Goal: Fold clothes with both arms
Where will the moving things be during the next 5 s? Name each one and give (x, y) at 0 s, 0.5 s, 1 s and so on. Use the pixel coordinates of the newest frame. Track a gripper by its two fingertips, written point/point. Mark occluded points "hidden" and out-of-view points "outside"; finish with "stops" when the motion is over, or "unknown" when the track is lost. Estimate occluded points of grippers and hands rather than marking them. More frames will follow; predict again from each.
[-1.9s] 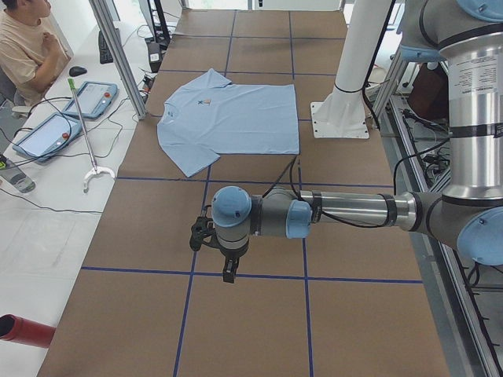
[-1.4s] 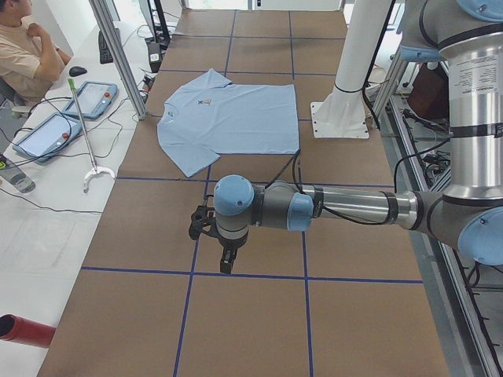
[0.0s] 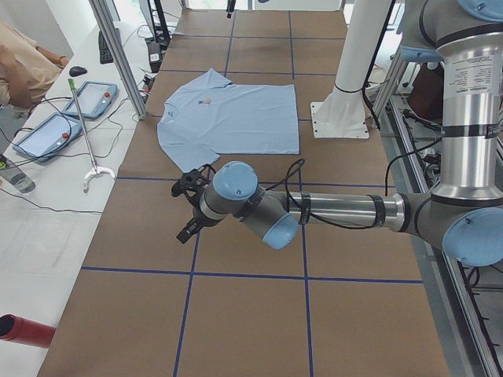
robot's right gripper: (229, 18)/(228, 13) (216, 43)/(217, 38) (211, 64)/(212, 59) (211, 70)/(211, 65) (211, 71)/(211, 68) (210, 70)/(210, 70) (207, 68)/(207, 68) (205, 76)/(205, 76) (202, 86)/(202, 86) stops

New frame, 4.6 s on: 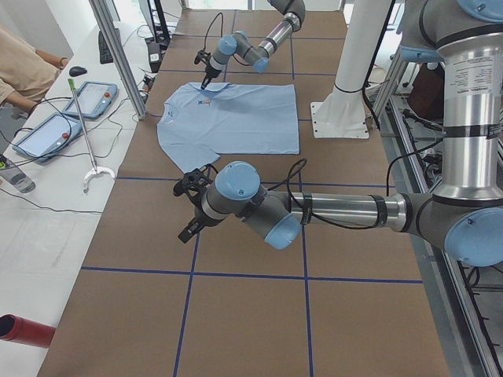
robot's left gripper: (186, 236)/(207, 216) (184, 234)/(205, 215) (176, 218)/(197, 200) (172, 190)/(184, 171) (175, 176)/(179, 163) (185, 174)/(187, 162) (185, 179)/(187, 169) (186, 179)/(187, 170) (187, 178)/(188, 170) (187, 169)/(187, 169) (192, 149)/(192, 149)
robot's right gripper: (203, 89)/(203, 89) (201, 90)/(202, 88) (191, 80)/(195, 71) (194, 51)/(195, 43) (202, 32)/(201, 25) stops

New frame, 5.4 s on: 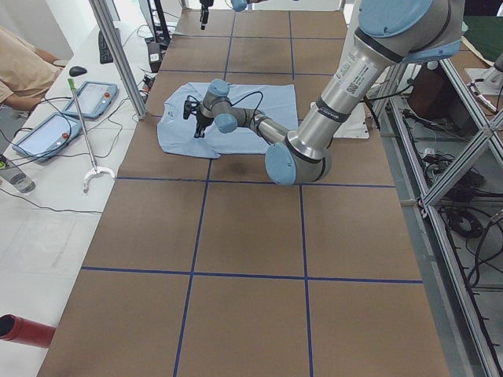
robot's left gripper: (197, 137)/(197, 137) (196, 134)/(196, 134) (196, 133)/(196, 133) (197, 132)/(197, 132) (198, 135)/(198, 127) (205, 136)/(208, 121) (231, 133)/(234, 117) (267, 141)/(267, 125) (291, 151)/(289, 137) (296, 156)/(294, 145) (296, 155)/(294, 146)
robot's right gripper: (203, 30)/(202, 23) (203, 31)/(202, 24) (203, 31)/(203, 24) (204, 31)/(203, 24) (206, 36)/(204, 29) (220, 51)/(222, 45) (254, 62)/(257, 57) (276, 70)/(281, 66) (279, 71)/(284, 67) stops

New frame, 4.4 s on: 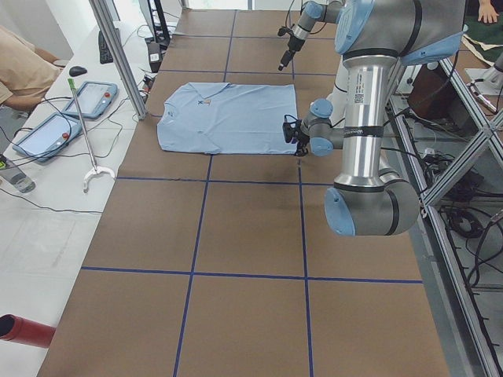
robot's left gripper: (295, 155)/(293, 144) (296, 155)/(294, 146) (295, 153)/(294, 145) (295, 150)/(294, 147) (294, 147)/(294, 146) (291, 146)/(291, 146) (289, 146)/(289, 146) (289, 146)/(289, 146) (289, 147)/(289, 146) (290, 146)/(290, 146) (296, 137)/(296, 137)
robot's right gripper: (280, 71)/(284, 67) (280, 71)/(284, 67) (280, 71)/(284, 67) (280, 71)/(284, 67) (283, 75)/(287, 72) (289, 80)/(293, 76) (291, 84)/(294, 81) (291, 88)/(294, 84) (291, 88)/(293, 86) (292, 84)/(292, 84) (300, 65)/(300, 65)

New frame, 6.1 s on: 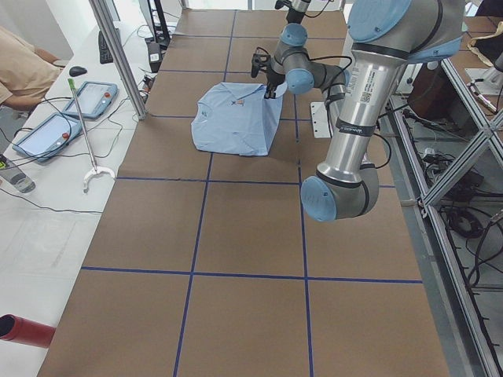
light blue t-shirt: (237, 117) (234, 118) (232, 118) (229, 119) (229, 119) (229, 119) (229, 119) (229, 119) (229, 119) (228, 120) (227, 124)
robot's left gripper: (267, 98)/(267, 98) (231, 106)/(231, 106) (211, 118)/(211, 118) (197, 132)/(197, 132) (193, 138)/(193, 138) (193, 140)/(195, 134) (215, 144)/(220, 129) (239, 154)/(242, 140) (244, 158)/(246, 146) (250, 156)/(251, 148) (250, 152)/(250, 152)
robot's right gripper: (281, 47)/(281, 47) (252, 53)/(252, 53) (231, 58)/(231, 57) (220, 72)/(220, 71) (219, 75)/(219, 75) (217, 77)/(220, 73) (214, 77)/(220, 68) stops

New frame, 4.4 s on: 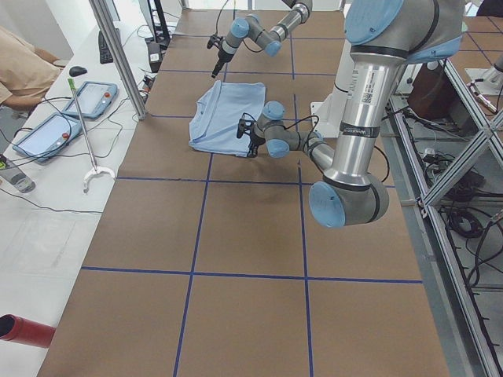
light blue t-shirt: (229, 119) (227, 123) (226, 126) (219, 131) (209, 138) (202, 143) stops
robot's left gripper: (248, 156)/(250, 148) (250, 152)/(250, 151) (246, 157)/(246, 157) (208, 168)/(208, 168) (164, 169)/(164, 169) (156, 168)/(159, 164) (161, 166)/(171, 153) stops
robot's right gripper: (214, 78)/(219, 68) (214, 78)/(219, 68) (214, 78)/(219, 68) (214, 78)/(219, 69) (214, 78)/(219, 68) (214, 81)/(221, 73) (214, 98)/(221, 92) (215, 111)/(221, 105) (220, 115)/(224, 109) (221, 115)/(224, 110) (222, 113)/(222, 113)

